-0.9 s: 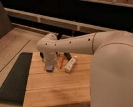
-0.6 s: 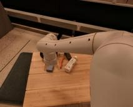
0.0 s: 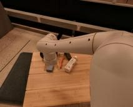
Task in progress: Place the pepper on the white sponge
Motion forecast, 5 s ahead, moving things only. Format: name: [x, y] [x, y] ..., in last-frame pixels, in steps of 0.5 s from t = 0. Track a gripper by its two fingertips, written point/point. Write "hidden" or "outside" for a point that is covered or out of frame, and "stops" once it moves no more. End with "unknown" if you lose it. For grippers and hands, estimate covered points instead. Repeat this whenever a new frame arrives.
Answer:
robot's right gripper: [46, 71]/[59, 69] [46, 71]/[59, 69] [46, 71]/[59, 69] [45, 67]/[58, 65] [46, 53]/[59, 52] [49, 53]/[61, 53] [55, 53]/[66, 55] [54, 55]/[65, 57] [55, 57]/[66, 57] [55, 61]/[65, 60] [56, 64]/[65, 63]

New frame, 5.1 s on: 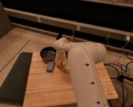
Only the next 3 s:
orange-red chili pepper: [61, 62] [61, 62] [62, 59] [58, 58] [55, 59] [53, 61] [50, 63]
robot's right gripper: [56, 64]/[66, 63] [59, 63]/[64, 63] [61, 60]/[62, 60] [57, 58]/[58, 58] [51, 63]/[52, 62] [48, 65]/[49, 65] [44, 67]/[53, 65]

